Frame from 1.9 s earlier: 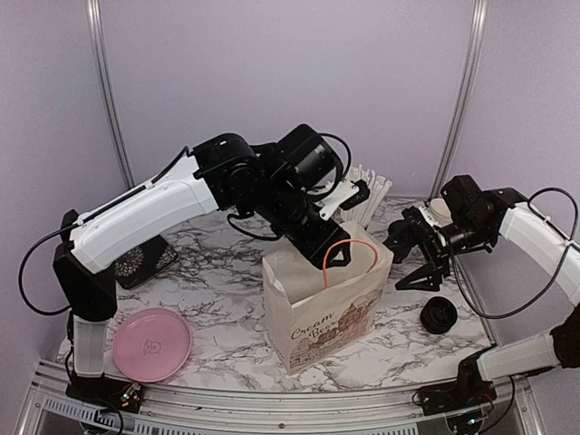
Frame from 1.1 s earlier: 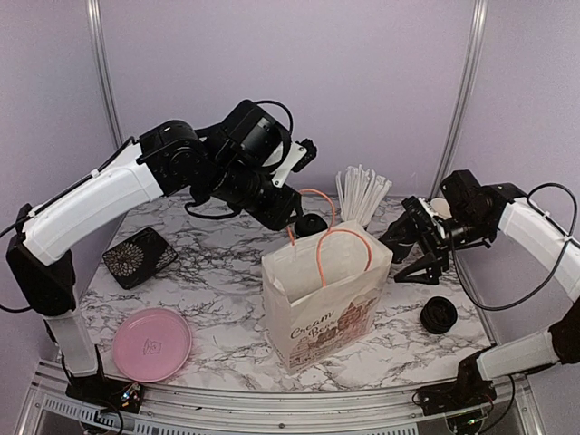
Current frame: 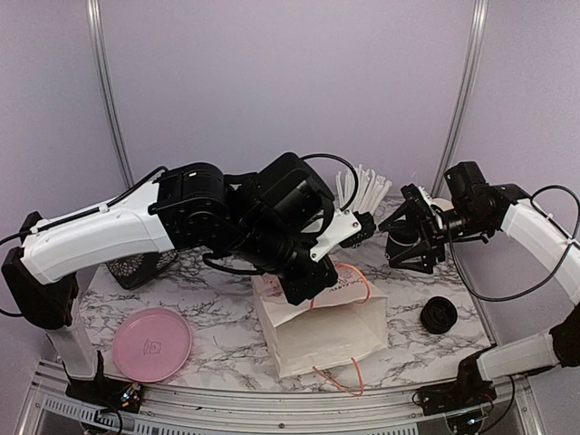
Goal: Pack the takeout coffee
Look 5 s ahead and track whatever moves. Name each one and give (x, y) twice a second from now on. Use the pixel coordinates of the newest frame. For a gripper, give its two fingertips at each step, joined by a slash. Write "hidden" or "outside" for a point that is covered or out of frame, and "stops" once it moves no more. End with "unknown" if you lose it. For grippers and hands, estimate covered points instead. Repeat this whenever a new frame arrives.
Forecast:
paper bag with orange handles: (319, 319) (310, 267) (300, 257) (291, 248) stops
black lidded coffee cup: (401, 242) (401, 242) (401, 242) (401, 242) (401, 242) (401, 243) (401, 244) (395, 256) (384, 284) (376, 273) (374, 210)
robot's left gripper: (332, 281)/(332, 281) (292, 204)/(292, 204) (263, 180)/(264, 180) (255, 171)/(273, 183) (251, 174)/(270, 187) (251, 175)/(271, 188) (252, 177)/(272, 190) (253, 177)/(273, 191) (254, 177)/(276, 192) (247, 166)/(272, 182) (238, 165)/(261, 181)
robot's right gripper: (390, 263)/(380, 229) (388, 242)/(391, 213) (392, 217)/(405, 201) (394, 228)/(407, 214) (397, 234)/(410, 220) (399, 235)/(411, 223) (402, 239)/(412, 228) (403, 251)/(412, 238) (391, 283)/(391, 262) (393, 292)/(387, 270) (392, 216)/(390, 188)

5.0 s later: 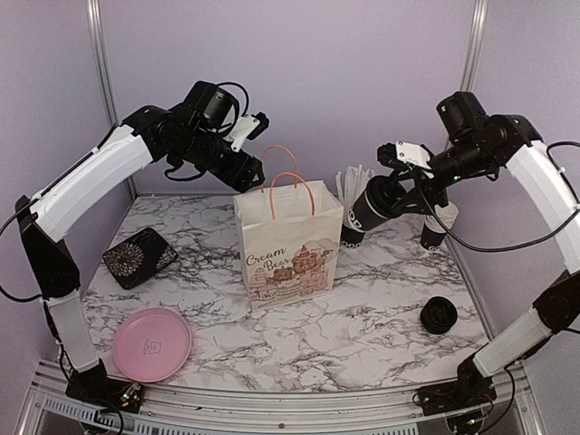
paper bag with orange handles: (288, 246) (288, 247) (288, 250) (297, 263) (304, 269) (309, 273) (313, 273) (313, 274) (313, 282) (315, 291) (315, 292)
brown cardboard cup carrier: hidden hidden hidden (295, 279) (298, 280) (300, 281) (302, 281) (302, 281) (304, 283) (306, 285) (307, 287)
black lidded coffee cup: (374, 204) (347, 180) (333, 184) (333, 209) (333, 235) (333, 261) (332, 273) (336, 268) (341, 273) (345, 277) (345, 278)
robot's left gripper: (239, 167)/(262, 182) (260, 192)/(268, 199) (275, 203)/(276, 204) (289, 215)/(289, 216) (293, 222)/(293, 223) (292, 223)/(297, 231) (285, 211)/(297, 235) (245, 163)/(265, 180) (270, 223)/(285, 228) (294, 251)/(308, 257) (300, 256)/(312, 262)
robot's right gripper: (392, 210)/(391, 182) (364, 188)/(363, 158) (346, 194)/(343, 161) (352, 217)/(344, 179) (353, 255)/(340, 220) (356, 290)/(340, 254) (346, 290)/(330, 255) (354, 284)/(341, 250) (361, 292)/(349, 258) (365, 293)/(353, 259) (362, 287)/(350, 253)

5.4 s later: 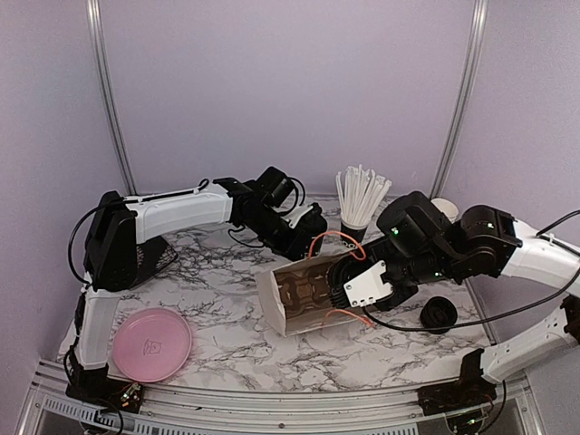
paper bag with orange handles: (315, 291) (315, 292) (315, 294) (321, 308) (324, 307) (327, 304) (326, 301) (321, 301) (321, 304) (323, 306) (330, 302)
brown cardboard cup carrier: (307, 288) (307, 288) (306, 287) hidden hidden hidden (312, 300) (309, 313) (310, 325) (312, 330) hidden
black lidded coffee cup: (345, 277) (343, 281) (341, 285) (336, 290) (334, 292) (332, 291) (329, 292) (326, 299) (325, 306) (327, 309) (335, 308)
robot's left gripper: (303, 258)/(315, 263) (293, 247)/(308, 251) (292, 255)/(304, 259) (297, 266)/(308, 270) (298, 268)/(309, 272) (298, 271)/(309, 275) (297, 271)/(308, 275) (273, 263)/(286, 267) (258, 244)/(271, 249) (256, 246)/(269, 250) (250, 228)/(265, 233)
robot's right gripper: (365, 293)/(353, 260) (371, 294)/(360, 261) (360, 303)/(347, 272) (355, 308)/(343, 278) (349, 306)/(338, 277) (348, 304)/(337, 276) (349, 304)/(338, 276) (339, 305)/(325, 277) (343, 318)/(326, 293) (345, 321)/(331, 296) (353, 325)/(332, 291)

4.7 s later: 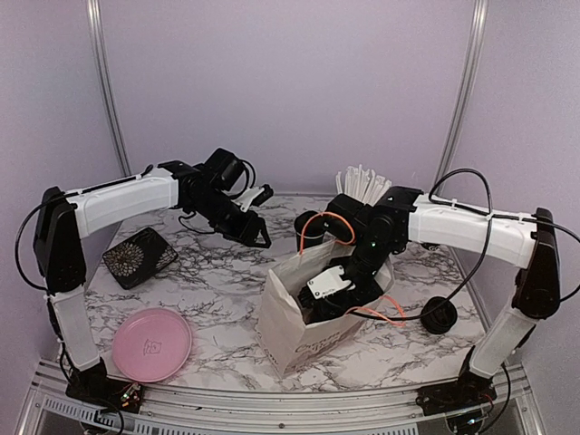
paper bag with orange handles: (324, 305) (333, 301) (339, 282) (363, 270) (368, 268) stops
black lidded coffee cup: (327, 309) (339, 308) hidden hidden hidden hidden hidden hidden hidden hidden hidden
black lidded coffee cup: (310, 233) (310, 233) (310, 233) (310, 233) (310, 233) (310, 233) (309, 232) (308, 232) (292, 241) (287, 271) (278, 310)
robot's left gripper: (254, 241)/(268, 246) (250, 228)/(264, 233) (247, 196)/(264, 203) (269, 219)/(285, 225) (290, 211)/(315, 221) (295, 214)/(320, 224) (298, 213)/(324, 225) (299, 216)/(319, 226) (282, 219)/(303, 230) (281, 247)/(301, 266) (274, 291)/(289, 313)
robot's right gripper: (345, 320)/(331, 295) (353, 318)/(335, 284) (354, 289)/(340, 255) (381, 274)/(372, 239) (389, 271)/(381, 235) (388, 271)/(380, 235) (388, 272)/(379, 236) (387, 259)/(378, 221) (390, 221)/(383, 177) (394, 184)/(394, 140) (390, 190)/(392, 150)

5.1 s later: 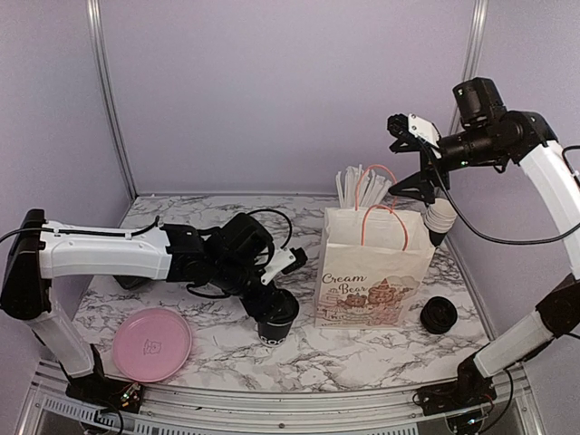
paper bag with orange handles: (372, 267) (372, 267) (372, 267) (372, 267) (372, 267) (372, 267) (372, 267) (372, 268) (363, 273) (351, 277) (354, 268)
brown cardboard cup carrier: hidden hidden hidden hidden hidden hidden hidden hidden (354, 295) (342, 293) (345, 286)
black lidded coffee cup: (276, 317) (272, 323) (272, 323) (272, 323) (273, 325) (271, 313) (268, 275) (265, 239) (271, 210) (325, 219) (344, 242)
robot's left gripper: (274, 292)/(289, 314) (272, 278)/(291, 311) (258, 291)/(279, 320) (262, 297)/(281, 322) (264, 302)/(283, 328) (265, 304)/(281, 329) (254, 281)/(272, 307) (243, 219)/(267, 245) (233, 187)/(259, 215) (298, 188)/(320, 230) (321, 217)/(341, 257)
robot's right gripper: (390, 191)/(392, 150) (387, 176)/(395, 146) (397, 177)/(406, 152) (398, 178)/(405, 153) (397, 180)/(405, 154) (398, 181)/(406, 154) (410, 204)/(411, 174) (391, 214)/(392, 202) (376, 209)/(376, 209) (366, 213)/(366, 213) (369, 208)/(369, 208)

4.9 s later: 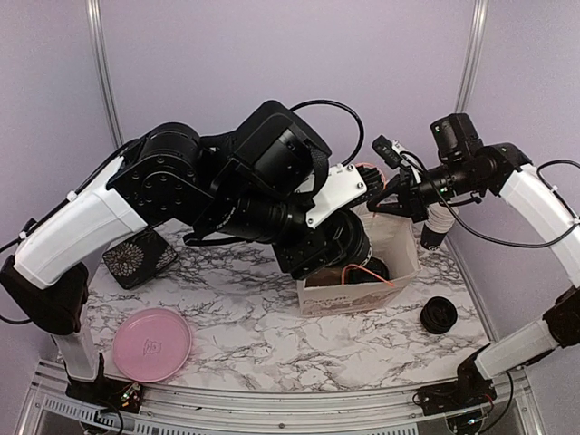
paper bag with orange handles: (356, 266) (341, 282) (343, 286) (343, 277) (343, 271) (338, 284) (334, 296) (331, 304) (334, 307) (342, 312) (343, 317)
brown cardboard cup carrier: (345, 286) hidden (337, 300) (338, 288) (339, 278) (337, 282) (335, 286) (334, 288) (336, 291) (338, 297) hidden
black lidded coffee cup: (366, 276) (358, 295) (355, 303) (357, 291) (359, 283) (357, 290) (355, 297) (354, 302) (355, 303) (358, 307) (357, 312)
black lidded coffee cup: (345, 239) (338, 256) (333, 253) (324, 250) (315, 250) (311, 263) (306, 277) (304, 286) (308, 290) (312, 296) (317, 305)
robot's left gripper: (322, 216)/(342, 257) (321, 235)/(339, 273) (315, 230)/(333, 267) (305, 231)/(324, 266) (298, 227)/(319, 260) (293, 241)/(311, 275) (282, 266)/(296, 301) (288, 267)/(301, 303) (294, 268)/(305, 305) (301, 274)/(308, 312) (305, 283)/(307, 322)
robot's right gripper: (368, 207)/(368, 207) (368, 224)/(368, 224) (365, 217)/(365, 217) (360, 204)/(360, 204) (360, 236)/(360, 235) (370, 248)/(359, 231) (371, 209)/(370, 195) (353, 236)/(358, 230) (340, 260)/(345, 254) (328, 274)/(330, 268) (321, 281)/(322, 275)

